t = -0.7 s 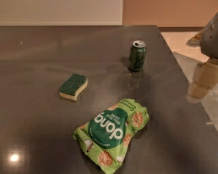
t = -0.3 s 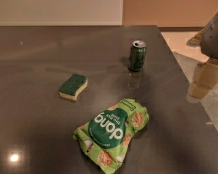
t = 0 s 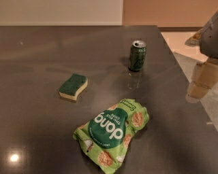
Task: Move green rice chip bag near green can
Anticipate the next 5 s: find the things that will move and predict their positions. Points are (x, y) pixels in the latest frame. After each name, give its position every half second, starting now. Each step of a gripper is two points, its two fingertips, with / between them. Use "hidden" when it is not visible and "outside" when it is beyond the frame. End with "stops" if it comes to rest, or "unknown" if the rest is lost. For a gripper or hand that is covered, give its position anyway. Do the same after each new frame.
green rice chip bag: (111, 133) (111, 133) (111, 133) (111, 133) (111, 133) (111, 133) (117, 128) (129, 113) (139, 96) (147, 82) (147, 78)
robot gripper: (186, 43)/(191, 100) (163, 49)/(176, 107) (140, 62)/(161, 122) (122, 85)/(148, 144) (116, 96)/(140, 146) (121, 100)/(136, 135) (129, 99)/(137, 119) (142, 92)/(146, 106) (152, 82)/(154, 92) (158, 72)/(160, 80) (158, 68)/(160, 76)

